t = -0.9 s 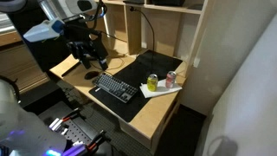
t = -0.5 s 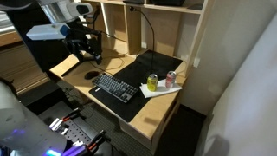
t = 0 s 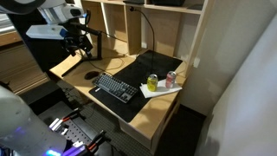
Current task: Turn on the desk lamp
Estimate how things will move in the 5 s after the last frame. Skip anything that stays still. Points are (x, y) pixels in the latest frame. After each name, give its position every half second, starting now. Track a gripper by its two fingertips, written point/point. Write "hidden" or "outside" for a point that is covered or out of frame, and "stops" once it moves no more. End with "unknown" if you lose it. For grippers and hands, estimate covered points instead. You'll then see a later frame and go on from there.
black two-finger gripper: (74, 55)/(90, 58) (83, 49)/(96, 53) (94, 47)/(103, 52) (106, 48)/(111, 54) (110, 47)/(113, 53) (119, 48)/(118, 55) (121, 49)/(120, 55) (129, 51)/(124, 57) (130, 52)/(125, 58) (136, 56)/(130, 61) (137, 57)/(131, 62)

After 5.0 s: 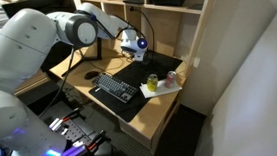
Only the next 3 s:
black two-finger gripper: (137, 57)/(131, 62) (139, 61)/(132, 66) (140, 62)/(133, 66) stops

